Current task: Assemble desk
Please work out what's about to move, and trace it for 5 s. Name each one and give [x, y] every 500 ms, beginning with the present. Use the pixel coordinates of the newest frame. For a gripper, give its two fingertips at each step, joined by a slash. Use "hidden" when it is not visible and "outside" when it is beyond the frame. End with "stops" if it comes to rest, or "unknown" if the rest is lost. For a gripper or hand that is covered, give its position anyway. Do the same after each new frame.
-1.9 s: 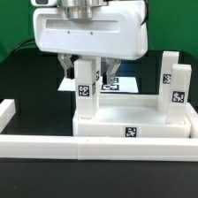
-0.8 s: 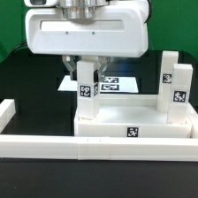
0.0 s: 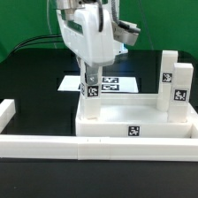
gripper: [88, 77]/[91, 82] [90, 77]/[90, 82] [83, 75]/[96, 84] [73, 75]/[103, 81] [73, 79]/[111, 80] [76, 80]/[101, 79] [80, 80]/[97, 79] [81, 79]/[96, 81] [85, 78]/[93, 83] [82, 76]/[96, 85] [75, 77]/[102, 85]

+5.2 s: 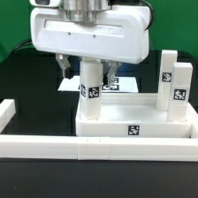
gripper: [72, 78]/[105, 84] [73, 81]/[110, 82] [73, 83]/[107, 80] [82, 82]/[98, 81] [81, 81]/[97, 82] [84, 80]/[96, 84] [88, 79]/[92, 85] [81, 76]/[99, 87] [74, 77]/[105, 84] [70, 81]/[108, 81] [71, 83]/[106, 80]

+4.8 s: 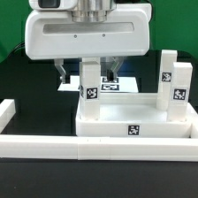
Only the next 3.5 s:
white desk leg: [90, 91] [89, 91] [88, 91] [88, 91] [89, 91] [88, 91] [87, 92] [86, 92]
gripper: [71, 82]/[107, 80] [78, 82]/[98, 81] [80, 82]/[96, 82] [82, 81]/[95, 83] [84, 80]/[92, 84] [89, 80]/[87, 84] [89, 79]/[83, 86] [84, 79]/[86, 88]

